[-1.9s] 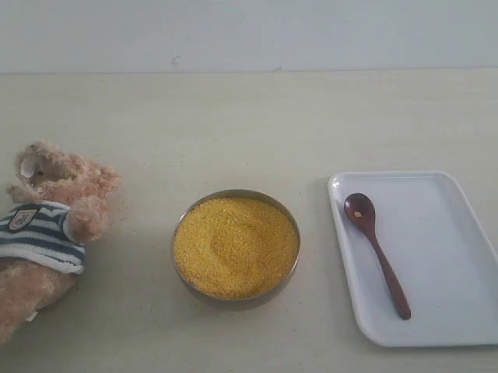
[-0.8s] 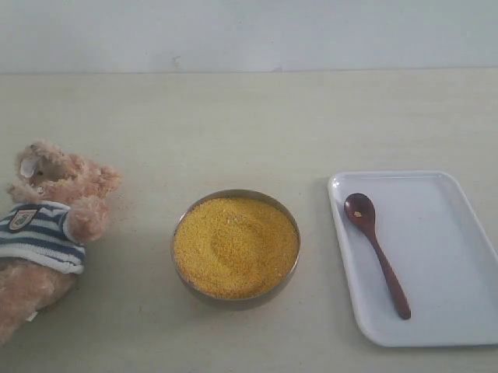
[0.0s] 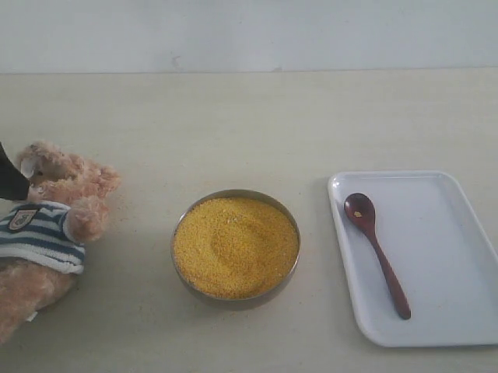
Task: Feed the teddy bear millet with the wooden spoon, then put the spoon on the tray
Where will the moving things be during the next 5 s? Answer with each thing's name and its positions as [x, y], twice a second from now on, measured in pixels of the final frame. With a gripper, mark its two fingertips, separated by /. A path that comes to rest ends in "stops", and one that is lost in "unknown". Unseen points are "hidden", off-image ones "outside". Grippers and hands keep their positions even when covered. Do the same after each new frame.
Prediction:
teddy bear in striped sweater: [45, 237] [45, 237] [48, 240] [49, 242] [50, 243] [46, 243] [47, 229] [52, 212] [56, 203] stops
robot's left gripper: outside/[26, 190] outside/[41, 219] outside/[59, 236] outside/[68, 244] outside/[72, 265] [22, 285]/[60, 285] [12, 249]/[47, 258] [3, 247]/[33, 267] [14, 240]/[43, 259] [13, 237]/[42, 258] [13, 235]/[43, 255]
robot's right gripper: outside outside outside outside outside outside outside outside outside [394, 254]/[422, 246] [376, 274]/[396, 268]

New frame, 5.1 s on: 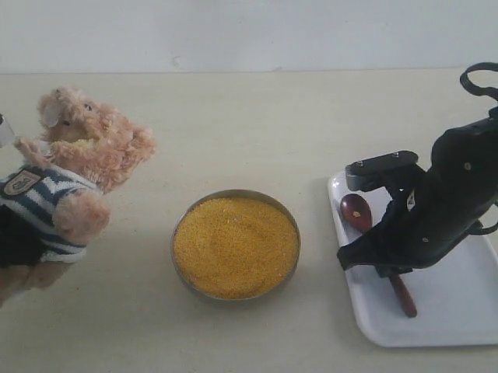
teddy bear in striped sweater: [55, 201] [56, 206] [50, 250] [47, 257] [48, 253] [49, 251] [50, 250] [51, 249] [52, 247] [55, 246] [59, 245]
dark wooden spoon: [378, 252] [398, 206] [337, 180] [297, 177] [283, 186] [278, 205] [279, 227] [293, 247] [302, 253] [296, 258] [255, 231]
robot's left gripper: [13, 235]/[43, 255] [14, 236]/[43, 256] outside/[21, 310] outside/[0, 310] outside/[6, 307] outside/[10, 303] outside/[10, 303] outside/[12, 302] outside/[18, 299] outside/[19, 299] outside/[22, 299]
robot's right gripper: [382, 271]/[389, 269] [405, 216]/[411, 209] [349, 186]/[348, 176] [314, 167]/[309, 159] [299, 176]/[292, 170] [303, 204]/[297, 197] [286, 236]/[282, 227] [301, 263]/[301, 253] [311, 257]/[313, 248] [313, 279]/[317, 271] [265, 242]/[271, 235]

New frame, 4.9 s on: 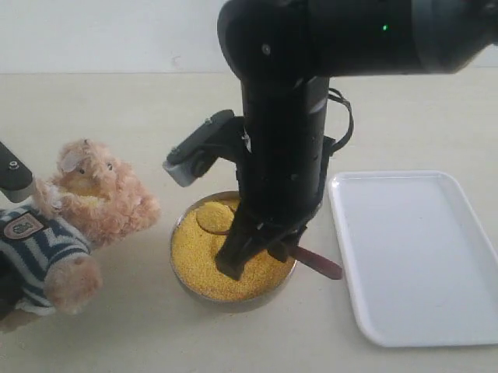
teddy bear in striped sweater: [56, 246] [68, 244] [70, 243] [71, 242] [72, 242] [72, 242] [72, 242] [72, 242] [72, 242] [72, 242] [68, 234]
dark wooden spoon: [266, 242] [210, 187] [167, 188] [160, 176] [158, 173] [156, 165] [155, 155] [153, 146] [154, 135] [170, 124] [234, 146]
robot's left gripper: outside/[21, 299] [14, 267]/[37, 300] [17, 266]/[39, 299] [18, 265]/[41, 297] [20, 263]/[43, 296] [19, 266]/[41, 299] [19, 266]/[42, 298] stops
robot's right gripper: [279, 255]/[285, 247] [221, 201]/[228, 194] [167, 201]/[175, 194] [174, 196]/[180, 188] [178, 184]/[182, 175] [164, 164]/[166, 155] [165, 156]/[167, 146] [157, 138]/[158, 127] [157, 123]/[156, 112] [162, 128]/[162, 117] [268, 107]/[275, 101]

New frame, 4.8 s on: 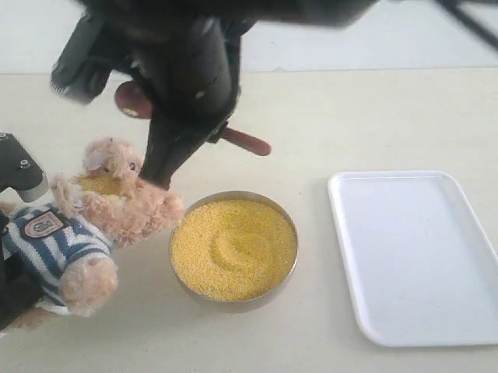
teddy bear in striped sweater: [72, 242] [63, 223] [55, 204] [54, 202] [54, 223] [57, 236] [62, 238] [65, 229] [62, 230] stops
dark wooden spoon: [190, 122] [301, 181] [411, 240] [420, 255] [399, 253] stops
robot's left gripper: [20, 264]/[43, 297] [17, 260]/[46, 286] [8, 240]/[46, 255] [11, 233]/[50, 247] [22, 256]/[61, 265] [38, 260]/[78, 263] [42, 262]/[93, 264] [32, 235]/[109, 236] [1, 161]/[68, 163] outside outside
robot's right gripper: [213, 131]/[217, 122] [394, 163]/[402, 159] [438, 264]/[446, 264] [414, 271]/[450, 268] [411, 205]/[466, 203] [462, 160]/[464, 160] [462, 160]/[463, 160] [449, 190]/[450, 190] [453, 175]/[454, 175] outside outside

